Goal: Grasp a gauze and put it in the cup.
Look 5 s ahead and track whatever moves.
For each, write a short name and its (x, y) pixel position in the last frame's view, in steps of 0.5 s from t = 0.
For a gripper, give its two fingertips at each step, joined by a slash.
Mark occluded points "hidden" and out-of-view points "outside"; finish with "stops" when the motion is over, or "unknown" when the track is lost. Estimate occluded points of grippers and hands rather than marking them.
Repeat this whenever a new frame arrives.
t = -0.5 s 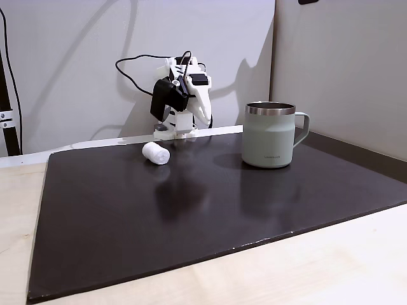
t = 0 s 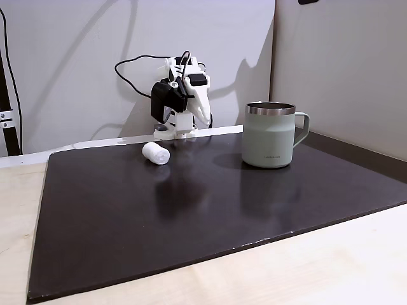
white gauze roll: (156, 153) (156, 153) (156, 153) (156, 153) (156, 153) (156, 153) (156, 153) (156, 153) hidden (151, 118) (174, 88)
white robot gripper: (207, 125)/(209, 123) (188, 110)/(191, 109) (169, 96)/(173, 96) (154, 93)/(165, 92) (147, 107)/(173, 103) (145, 126)/(176, 121) (144, 144)/(173, 139) (143, 158)/(169, 154) (142, 164)/(158, 159) (143, 132)/(159, 128) (166, 92)/(183, 89)

